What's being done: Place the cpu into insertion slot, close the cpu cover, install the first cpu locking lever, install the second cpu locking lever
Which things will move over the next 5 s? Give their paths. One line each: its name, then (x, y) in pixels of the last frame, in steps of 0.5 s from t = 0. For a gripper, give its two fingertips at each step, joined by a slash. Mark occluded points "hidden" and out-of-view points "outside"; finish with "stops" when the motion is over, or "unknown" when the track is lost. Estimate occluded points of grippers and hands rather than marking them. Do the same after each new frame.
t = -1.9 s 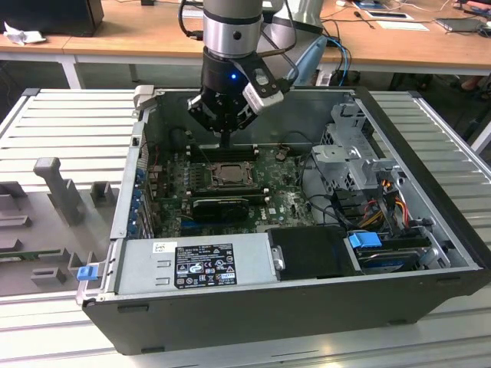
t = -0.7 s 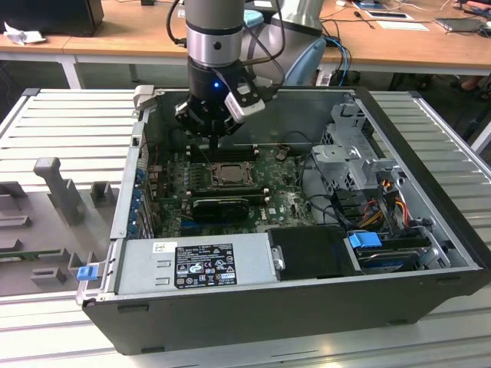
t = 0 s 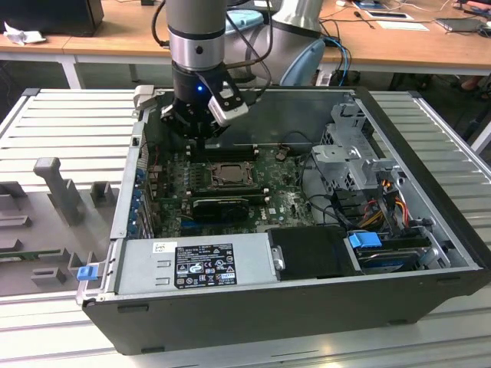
metal CPU locking lever: (202, 152) (202, 152) (202, 152) (202, 152) (202, 152) (203, 152) (205, 151) (206, 151) (208, 151) (213, 152) (220, 154)
gripper: (201, 154)/(200, 154) (193, 154)/(193, 154) (190, 154)/(190, 154) (189, 153)/(189, 153) (189, 150)/(188, 150) (188, 148)/(188, 148) (190, 147)/(190, 147) (193, 147)/(193, 147) (197, 147)/(197, 147) (206, 147)/(206, 147) (212, 147)/(212, 147)

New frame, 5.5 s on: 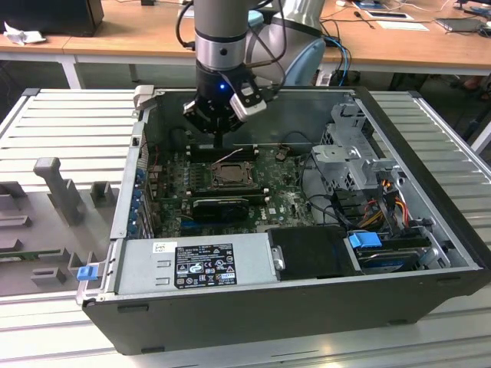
gripper: (218, 147)/(217, 147) (219, 147)/(218, 147) (219, 147)/(219, 147) (222, 148)/(221, 148) (222, 148)/(222, 148) (223, 149)/(223, 149) (224, 149)/(224, 150) (225, 150)/(224, 150) (227, 152)/(227, 152) (231, 153)/(231, 153) (234, 155)/(234, 155)

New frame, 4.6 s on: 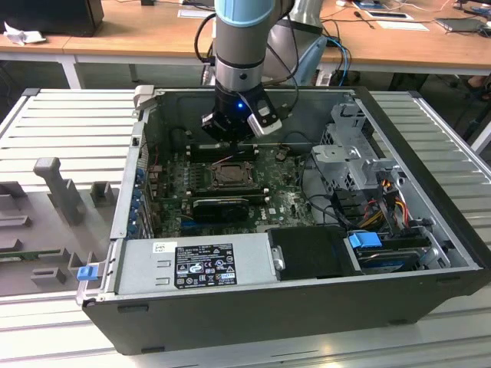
gripper: (232, 153)/(232, 153) (235, 155)/(235, 155) (236, 156)/(236, 156) (237, 158)/(237, 158) (238, 159)/(238, 159) stops

